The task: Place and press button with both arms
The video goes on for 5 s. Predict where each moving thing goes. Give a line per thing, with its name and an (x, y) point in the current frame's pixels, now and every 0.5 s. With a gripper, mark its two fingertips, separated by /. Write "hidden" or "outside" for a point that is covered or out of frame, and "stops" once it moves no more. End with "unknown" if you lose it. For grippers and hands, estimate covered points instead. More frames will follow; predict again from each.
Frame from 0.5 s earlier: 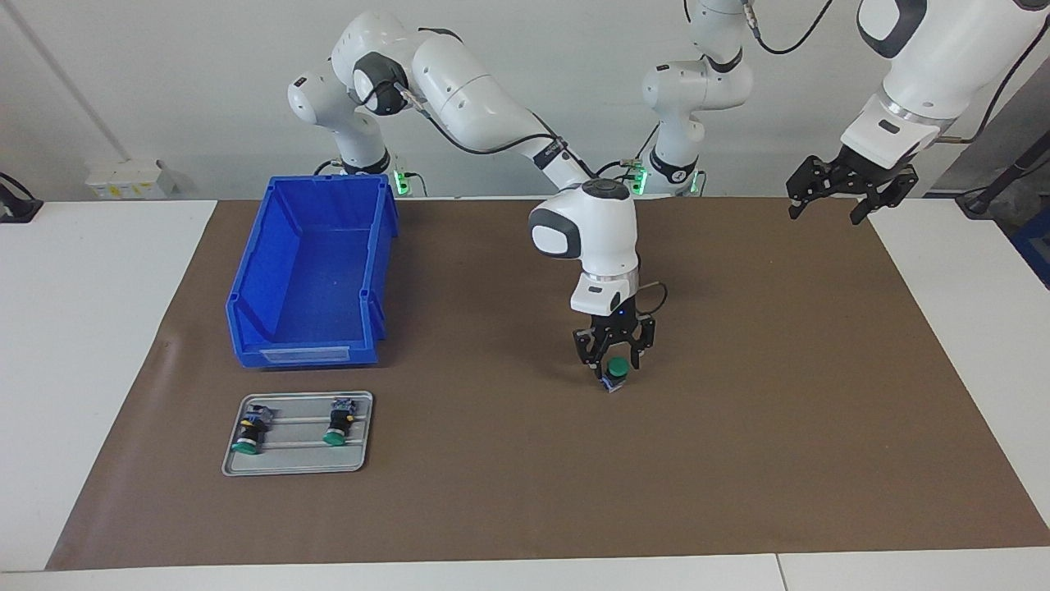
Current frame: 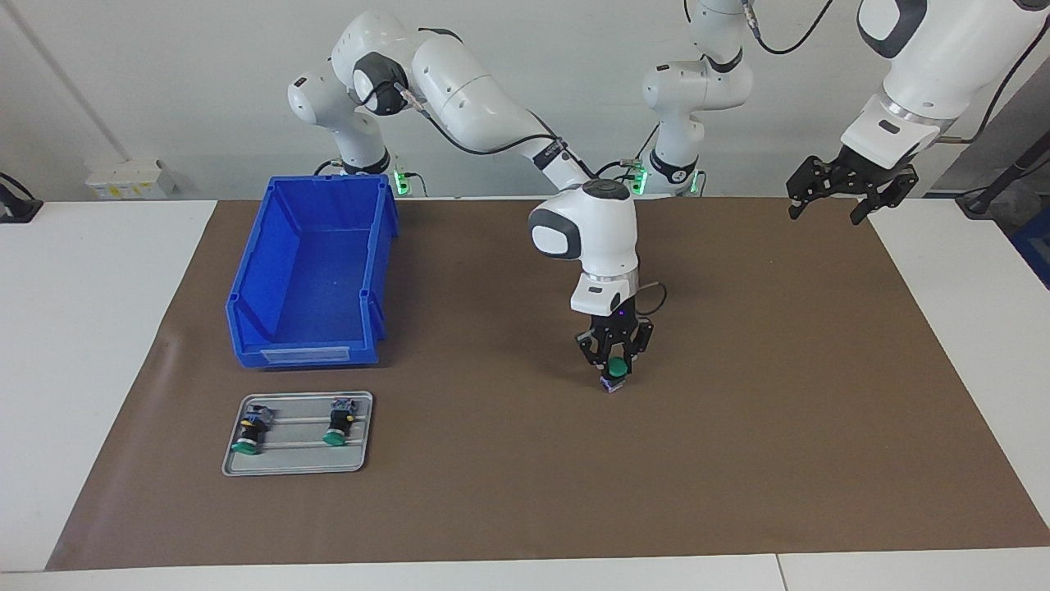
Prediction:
green push button: (615, 374) (559, 362) (496, 348) (372, 315) (298, 288) (305, 294) (312, 301) stops
robot's right gripper: (607, 378)/(627, 373) (583, 373)/(605, 370) (479, 349)/(504, 347) (342, 307)/(367, 303) (284, 290)/(307, 286) (298, 302)/(319, 299) (305, 308)/(325, 305) (295, 304)/(333, 298) (266, 282)/(317, 277) (227, 252)/(283, 252) (209, 235)/(264, 240)

